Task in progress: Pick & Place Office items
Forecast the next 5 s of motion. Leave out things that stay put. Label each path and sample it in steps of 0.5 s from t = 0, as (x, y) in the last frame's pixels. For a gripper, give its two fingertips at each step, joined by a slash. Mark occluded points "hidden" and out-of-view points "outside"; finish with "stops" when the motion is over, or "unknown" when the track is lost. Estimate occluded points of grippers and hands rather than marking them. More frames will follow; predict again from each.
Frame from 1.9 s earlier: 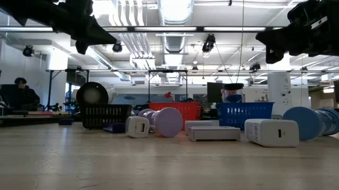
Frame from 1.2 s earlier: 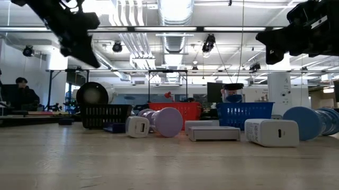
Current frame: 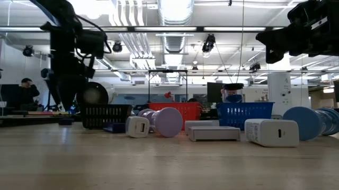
small flat dark case: (66, 122) (66, 122) (66, 122) (66, 122) (66, 122) (66, 122) (66, 122) (67, 122) (69, 120) (89, 85) (109, 41)
robot's left gripper: (60, 104)/(68, 111) (69, 110)/(65, 116) (71, 115)/(65, 121) (68, 115)/(77, 115) (60, 109)/(81, 111) (52, 119)/(76, 122) (54, 120)/(76, 122) (59, 124)/(74, 126) (64, 124)/(73, 125) (82, 95)/(89, 95) (111, 32)/(112, 28)
robot's right gripper: (256, 36)/(256, 36) (256, 39)/(256, 39) (257, 39)/(257, 39) (257, 39)/(257, 39) (257, 46)/(257, 46) (257, 47)/(257, 47) (257, 43)/(257, 43) (257, 43)/(257, 43) (257, 43)/(257, 43) (256, 40)/(256, 40) (257, 30)/(257, 30)

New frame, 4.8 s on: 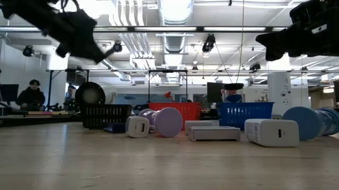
small flat dark case: (108, 53) (112, 23) (124, 17) (143, 6) (173, 21) (190, 65) (184, 98) (177, 111) hidden hidden hidden
robot's left gripper: (102, 59)/(106, 56) (111, 22)/(111, 16) (123, 25)/(123, 21) (147, 3)/outside (176, 17)/(177, 15) (186, 73)/(188, 73) (179, 103)/(183, 103) (175, 116)/(179, 117) (174, 117)/(181, 118) (170, 72)/(175, 72) (141, 3)/outside
robot's right gripper: (256, 37)/(256, 37) (257, 27)/(257, 27) (257, 29)/(257, 29) (258, 21)/(258, 21) (258, 20)/(258, 20) (258, 20)/(258, 20) (258, 21)/(258, 21) (258, 21)/(258, 21) (258, 21)/(258, 21) (258, 21)/(258, 21) (257, 25)/(257, 25)

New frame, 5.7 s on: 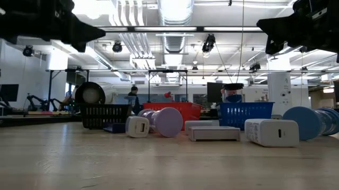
robot's left gripper: (105, 33)/(105, 33) (94, 43)/(94, 43) (89, 46)/(88, 46) stops
robot's right gripper: (257, 22)/(257, 22) (253, 33)/(253, 33) (252, 35)/(252, 35) (252, 35)/(252, 35) (252, 38)/(252, 38) (248, 37)/(248, 37) (244, 17)/(244, 17) (243, 20)/(243, 20) (234, 37)/(234, 37) (242, 23)/(231, 32) (278, 49)/(253, 64)

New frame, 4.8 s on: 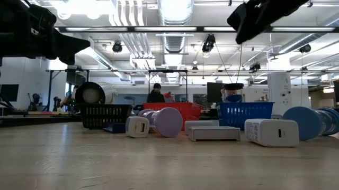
white USB-C charger: (272, 132) (272, 132) (271, 132) (270, 132) (270, 132) (248, 83) (211, 0) (247, 4) (259, 20) (261, 30) (260, 32)
robot's right gripper: (259, 29)/(239, 43) (278, 83)/(254, 92) (272, 112)/(251, 113) (275, 124)/(253, 121) (272, 131)/(251, 127) (252, 94)/(237, 99) outside outside/(245, 9) (264, 15)/(257, 27) (263, 23)/(257, 34) (263, 23)/(257, 34)

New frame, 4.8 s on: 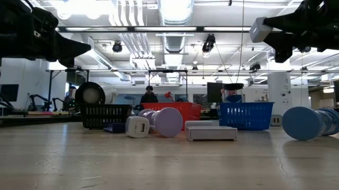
white USB-C charger: (261, 30) (260, 35) (215, 43) (170, 52) (133, 62) (124, 81) (116, 100) (109, 115) hidden hidden hidden
robot's right gripper: (263, 23)/(257, 33) (262, 28)/(256, 38) (234, 6)/(231, 16) (170, 22)/(172, 27) (126, 60)/(130, 64) (110, 86)/(116, 88) (110, 97)/(116, 98) (110, 98)/(117, 100) (114, 51)/(120, 58) outside outside

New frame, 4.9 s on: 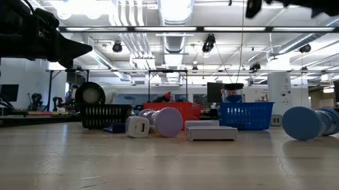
blue hourglass: (314, 123) (314, 123) (314, 123) (314, 123) (314, 123) (314, 123) (314, 123) (313, 122) (310, 117) (307, 111) hidden
robot's right gripper: outside (255, 9)/(255, 9) (256, 25)/(256, 25) (254, 29)/(254, 29) (247, 39)/(247, 39) (278, 49)/(276, 51) (335, 87)/(302, 93) outside/(307, 130) (338, 137)/(305, 133) (338, 125)/(311, 125) (279, 25)/(264, 36)

